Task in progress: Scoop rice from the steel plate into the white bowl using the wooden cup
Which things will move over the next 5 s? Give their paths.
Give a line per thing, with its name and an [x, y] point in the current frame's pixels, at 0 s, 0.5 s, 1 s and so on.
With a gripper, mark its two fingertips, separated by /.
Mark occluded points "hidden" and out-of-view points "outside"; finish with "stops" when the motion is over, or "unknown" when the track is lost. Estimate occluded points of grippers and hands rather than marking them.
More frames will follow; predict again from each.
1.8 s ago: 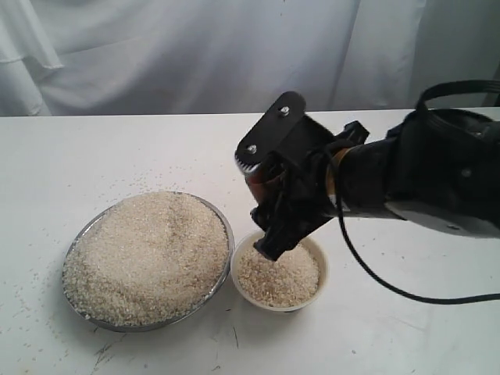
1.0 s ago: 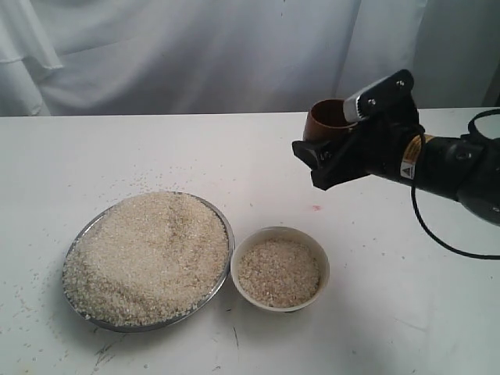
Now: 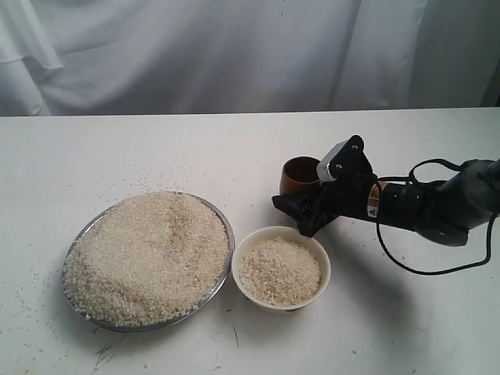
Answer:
wooden cup: [302, 184] [305, 172] [313, 177] [317, 180] stops
robot's right gripper: [278, 201]/[302, 173] [280, 188]/[305, 160] [291, 192]/[314, 164] [292, 192]/[317, 170] [291, 189]/[316, 168] [286, 183]/[316, 159] [285, 167]/[316, 147] [291, 156]/[319, 131] [330, 98]/[357, 87] [400, 113]/[402, 112] [460, 122]/[460, 122]

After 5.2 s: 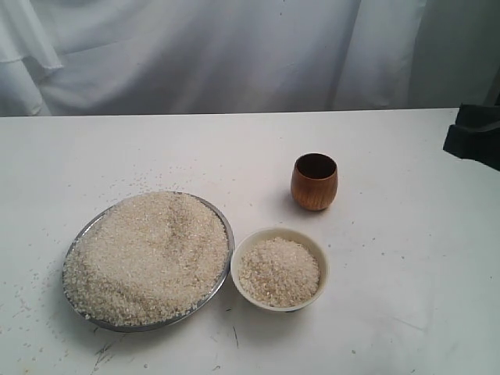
robot's right gripper: [470, 109]/[470, 109] [474, 101]/[474, 101] outside outside outside outside outside outside stops

